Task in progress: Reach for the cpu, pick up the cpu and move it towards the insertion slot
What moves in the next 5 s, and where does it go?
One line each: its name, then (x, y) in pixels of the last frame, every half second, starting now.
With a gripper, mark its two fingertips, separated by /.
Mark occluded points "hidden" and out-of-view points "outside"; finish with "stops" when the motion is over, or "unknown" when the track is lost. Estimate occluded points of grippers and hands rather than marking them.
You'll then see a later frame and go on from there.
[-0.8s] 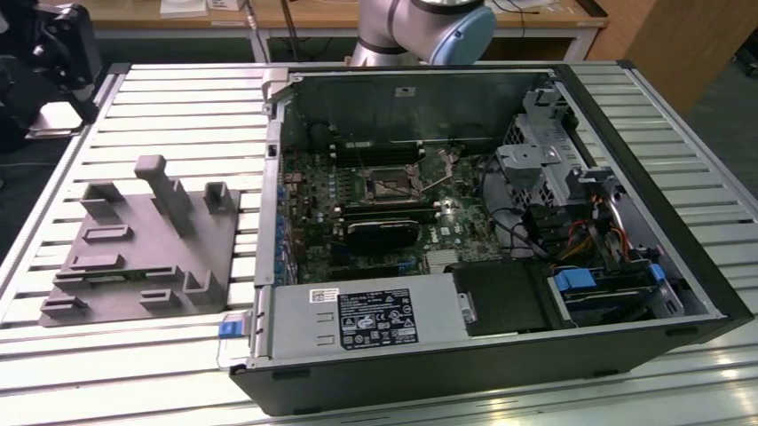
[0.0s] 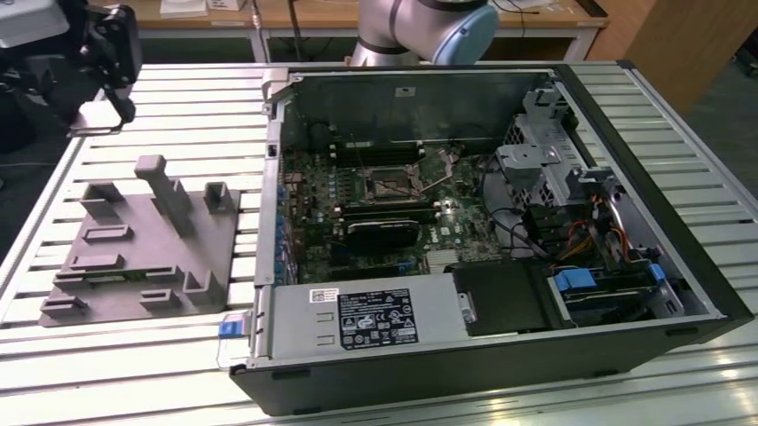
silver square CPU: (95, 117) (120, 117) (144, 116) (169, 116) (194, 115) (218, 114) (242, 113) (264, 111) (287, 111) (310, 110) (334, 110)
black robot gripper: (70, 123)/(128, 117) (95, 122)/(152, 117) (119, 121)/(176, 116) (144, 121)/(200, 116) (169, 120)/(224, 115) (193, 119)/(247, 114) (217, 117)/(269, 114) (239, 117)/(292, 113) (262, 117)/(314, 112) (285, 116)/(337, 112) (309, 116)/(360, 111)

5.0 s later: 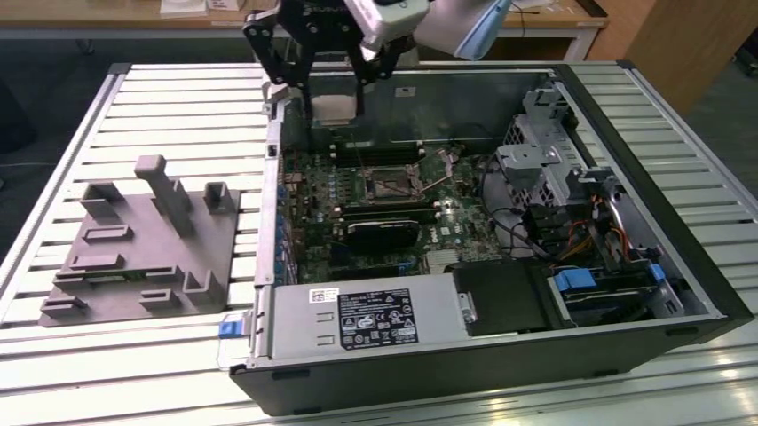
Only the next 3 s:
silver square CPU: (334, 110) (356, 109) (376, 109) (392, 108) (408, 107) (419, 106) (421, 105)
black robot gripper: (309, 116)/(360, 111) (331, 115)/(382, 111) (352, 114)/(402, 111) (369, 114)/(418, 111) (386, 113)/(434, 110) (398, 112)/(444, 110) (400, 111)/(445, 109)

